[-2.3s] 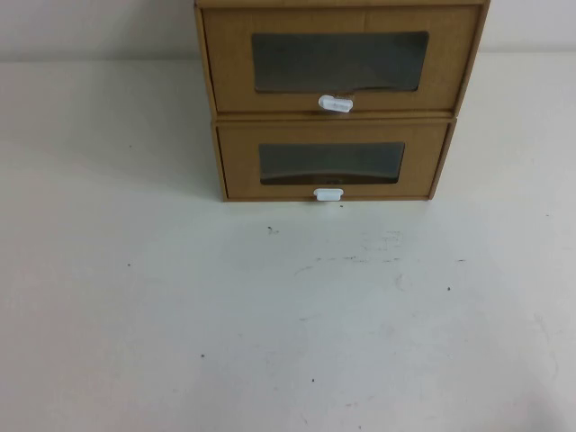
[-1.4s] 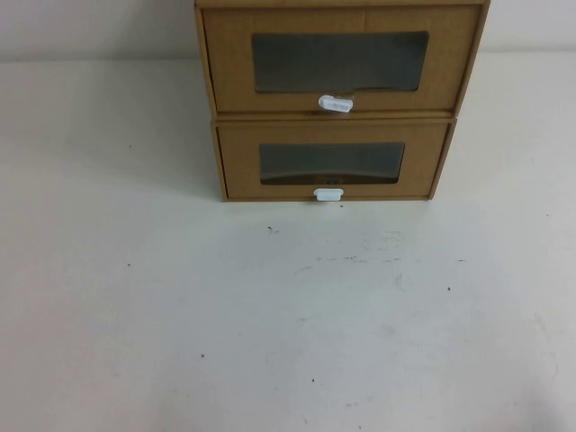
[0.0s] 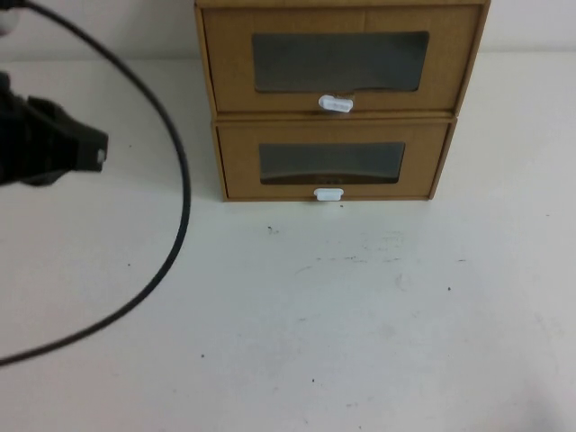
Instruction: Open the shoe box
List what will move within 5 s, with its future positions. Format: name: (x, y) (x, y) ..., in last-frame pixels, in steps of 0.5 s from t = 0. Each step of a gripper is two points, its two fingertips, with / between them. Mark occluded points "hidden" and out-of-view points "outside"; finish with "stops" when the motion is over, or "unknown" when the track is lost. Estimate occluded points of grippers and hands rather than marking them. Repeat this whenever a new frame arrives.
right gripper: outside outside outside outside outside outside outside (482, 238)/(487, 247) (356, 160)/(356, 171) (317, 124)/(317, 135) (337, 87)/(335, 115)

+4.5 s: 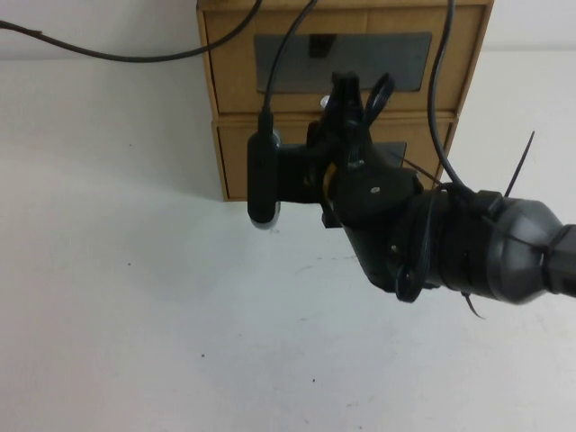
right gripper: (317, 124)/(317, 135) (337, 87)/(335, 115) (340, 83)/(337, 117) (342, 92)/(338, 119) (338, 90)/(335, 117) (334, 89)/(331, 115) (335, 91)/(333, 117) (346, 99)/(343, 124) (345, 94)/(341, 119) (342, 91)/(339, 115) (341, 92)/(337, 114)

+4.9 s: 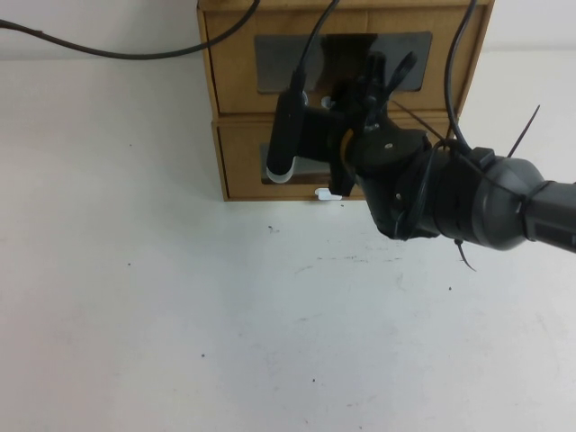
brown cardboard shoe box drawer with window and white handle: (341, 60) (342, 61) (342, 61) (343, 63) (345, 66) (348, 77) (351, 84) (353, 91) stops
right gripper: (341, 91)/(337, 114) (340, 95)/(337, 112) (338, 99)/(337, 109) (339, 102)/(338, 111) (341, 106)/(340, 115) (348, 128)/(347, 137) (347, 170)/(346, 180) (345, 215)/(344, 228) (373, 175)/(370, 198) (355, 154)/(351, 178) (351, 156)/(347, 176)

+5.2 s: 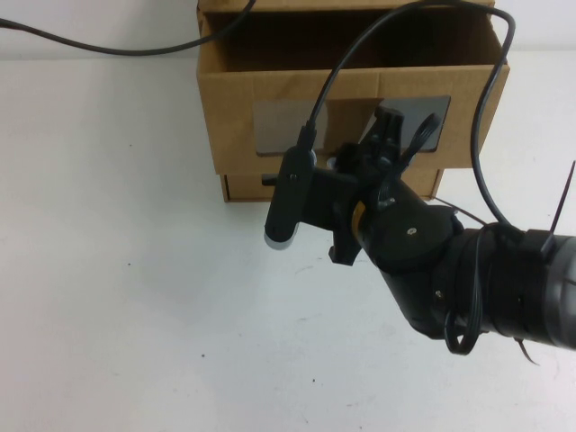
right gripper: (347, 156)/(344, 175) (344, 158)/(342, 172) (338, 193)/(337, 204) (345, 181)/(343, 199) (352, 169)/(348, 193) (347, 182)/(344, 205) (344, 182)/(341, 203) (342, 173)/(340, 189) (343, 175)/(342, 186) stops

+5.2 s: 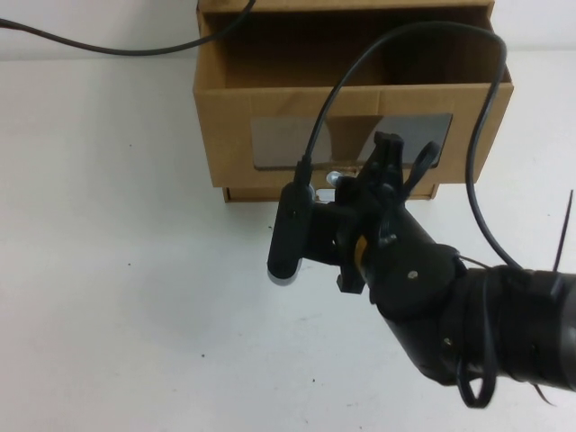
brown cardboard shoe box drawer with window and white handle: (350, 98) (360, 112) (361, 124) (360, 133) stops
right gripper: (345, 177)/(344, 186) (359, 204)/(358, 213) (369, 232)/(368, 244) (382, 263)/(381, 279) (414, 293)/(411, 308) (420, 290)/(414, 301) outside outside outside outside outside

